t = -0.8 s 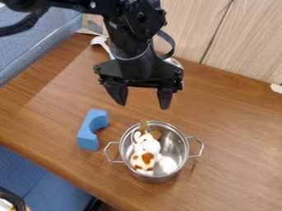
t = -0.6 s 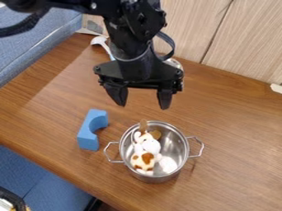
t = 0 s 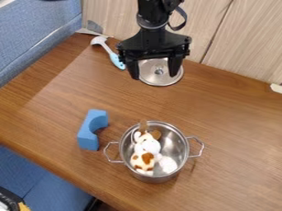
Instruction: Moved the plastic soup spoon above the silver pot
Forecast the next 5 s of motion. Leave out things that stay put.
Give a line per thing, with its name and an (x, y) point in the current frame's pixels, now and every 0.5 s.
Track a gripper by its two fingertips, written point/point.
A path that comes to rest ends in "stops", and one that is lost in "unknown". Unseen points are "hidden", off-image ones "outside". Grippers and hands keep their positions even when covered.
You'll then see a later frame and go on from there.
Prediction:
plastic spoon with blue handle: (108, 52) (108, 52) (108, 52) (108, 52) (109, 52) (109, 52) (111, 40) (116, 34) (129, 64) (138, 93) (133, 108)
black robot gripper: (135, 79)/(173, 76) (134, 62)/(162, 54) (125, 59)/(146, 50) (115, 63)/(136, 54) (112, 63)/(126, 57) (111, 62)/(121, 58) (115, 50)/(124, 46) (121, 44)/(131, 40) (133, 78)/(144, 73) (143, 109)/(153, 103) (141, 125)/(152, 119)

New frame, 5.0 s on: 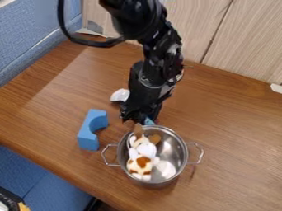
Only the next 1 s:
black robot gripper: (141, 125)/(152, 119) (136, 120)/(154, 113) (135, 106)/(161, 97)

